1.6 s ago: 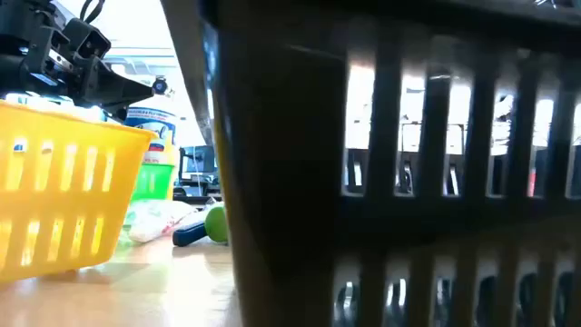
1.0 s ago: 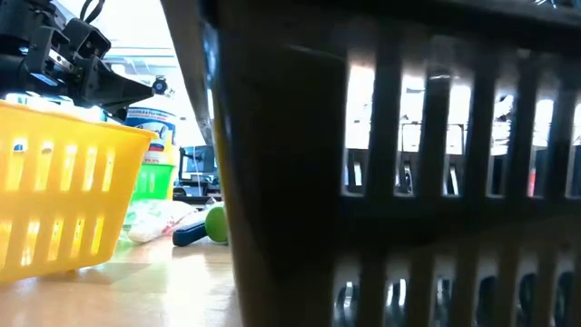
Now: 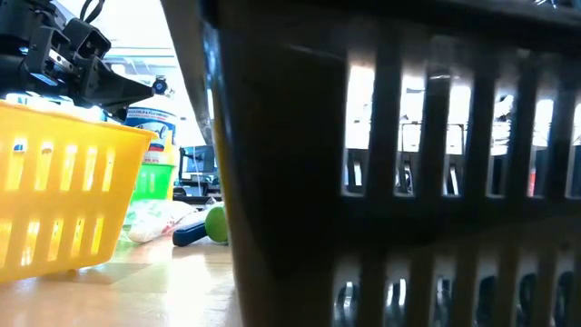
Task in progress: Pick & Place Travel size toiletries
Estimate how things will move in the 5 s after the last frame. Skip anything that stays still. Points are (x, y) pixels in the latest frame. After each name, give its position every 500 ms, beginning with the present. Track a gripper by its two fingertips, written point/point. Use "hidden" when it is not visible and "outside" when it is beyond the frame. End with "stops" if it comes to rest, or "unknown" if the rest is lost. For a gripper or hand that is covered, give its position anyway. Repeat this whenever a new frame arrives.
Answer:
robot's left gripper: (152, 97)/(152, 97) (152, 97)/(152, 97) (152, 97)/(152, 97) (152, 98)/(152, 98) (159, 98)/(159, 98) (188, 22)/(188, 22) (286, 63)/(286, 60) (335, 158)/(338, 144) (327, 206)/(334, 206) (324, 225)/(328, 228) (326, 229)/(328, 232)
robot's right gripper: (475, 77)/(474, 77) (474, 71)/(474, 71) (477, 52)/(477, 52) (478, 43)/(478, 43) (465, 51)/(465, 51) (466, 45)/(466, 45) (458, 52)/(458, 52) stops

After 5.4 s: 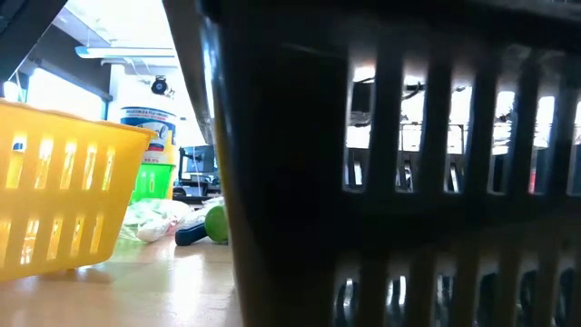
small green tube: hidden (356, 121) hidden hidden (176, 98) hidden hidden hidden hidden hidden hidden
robot's left gripper: (329, 229)/(329, 230) (337, 133)/(336, 128) (310, 43)/(308, 35) (225, 52)/(223, 44) (196, 90)/(194, 83) (206, 66)/(206, 59) (248, 46)/(249, 46) (302, 87)/(296, 93) (296, 142)/(288, 147) (293, 172)/(283, 176) (294, 188)/(283, 192)
robot's right gripper: (459, 50)/(458, 50) (459, 50)/(458, 50) (459, 50)/(459, 50) (458, 53)/(457, 53) (456, 58)/(456, 58) (456, 59)/(456, 59) (456, 60)/(456, 60) (455, 66)/(455, 66) stops

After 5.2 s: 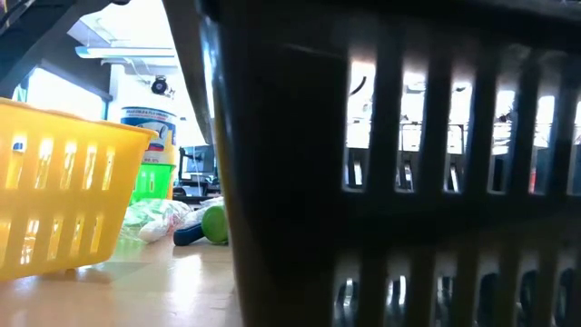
robot's left gripper: (295, 188)/(284, 192) (297, 188)/(285, 192) (302, 169)/(282, 178) (273, 47)/(260, 41) (214, 38)/(214, 38) (199, 76)/(199, 76) (190, 110)/(190, 110) (184, 116)/(184, 116) (184, 116)/(184, 116) (182, 122)/(182, 122) (181, 123)/(181, 123)
robot's right gripper: (454, 69)/(454, 69) (455, 68)/(455, 68) (455, 68)/(455, 68) (455, 65)/(455, 65) (455, 68)/(455, 68) (454, 73)/(454, 73) (450, 83)/(450, 83) (445, 87)/(445, 87) (444, 92)/(444, 92) (435, 107)/(435, 107) (417, 138)/(417, 138)

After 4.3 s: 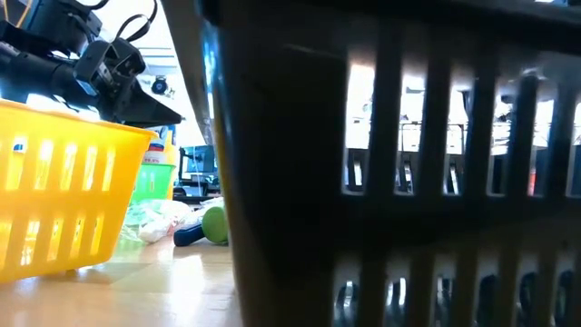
robot's left gripper: (182, 120)/(182, 120) (182, 122)/(182, 122) (180, 125)/(180, 125) (176, 135)/(176, 135) (176, 136)/(176, 136) (176, 136)/(176, 136) (177, 134)/(177, 134) (183, 108)/(183, 108) (205, 79)/(204, 76) (271, 53)/(265, 36) (293, 41)/(285, 21)
robot's right gripper: (443, 99)/(443, 99) (427, 123)/(427, 123) (412, 171)/(412, 171) (426, 218)/(427, 218) (426, 241)/(429, 237) (424, 238)/(424, 237) (418, 169)/(417, 170) (337, 49)/(336, 51) (280, 58)/(279, 60) (275, 56)/(273, 58) (273, 64)/(272, 66)

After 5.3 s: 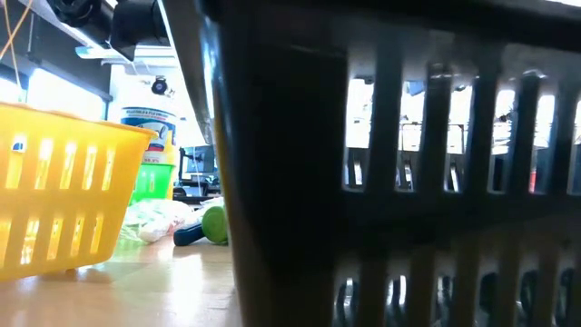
dark razor: hidden hidden hidden (178, 74) (150, 88) (138, 145) hidden hidden hidden hidden hidden
robot's left gripper: (293, 33)/(287, 15) (290, 29)/(290, 27) (289, 29)/(289, 27) (235, 31)/(234, 28) (175, 93)/(176, 90) (141, 165)/(145, 162) (133, 171)/(141, 166) (137, 156)/(147, 147) (197, 74)/(195, 65) (231, 100)/(227, 100) (223, 176)/(213, 178)
robot's right gripper: (272, 66)/(271, 68) (269, 61)/(269, 62) (271, 59)/(268, 68) (274, 82)/(270, 94) (291, 75)/(284, 86) (299, 82)/(291, 91) (301, 77)/(292, 87) (317, 59)/(308, 69) (402, 56)/(402, 56) (418, 57)/(418, 57) (418, 59)/(418, 59)

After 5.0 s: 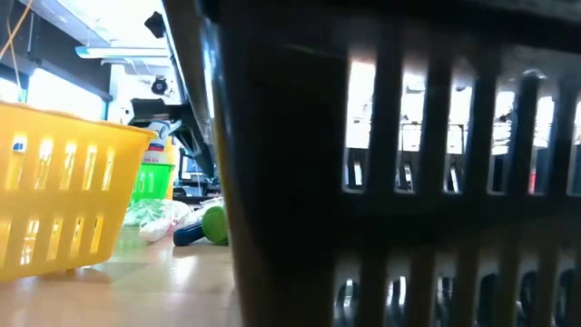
green plastic basket: (138, 186) (138, 186) (138, 186) (138, 186) (138, 186) (138, 186) (129, 186) (123, 186) stops
robot's left gripper: (223, 176)/(213, 178) (221, 199)/(190, 203) (215, 205)/(192, 207) (220, 212)/(204, 213) (215, 202)/(199, 204) (214, 198)/(191, 200) (212, 211)/(189, 213) (206, 216)/(183, 217) (222, 196)/(200, 198) (220, 197)/(198, 199) (205, 209)/(192, 209)

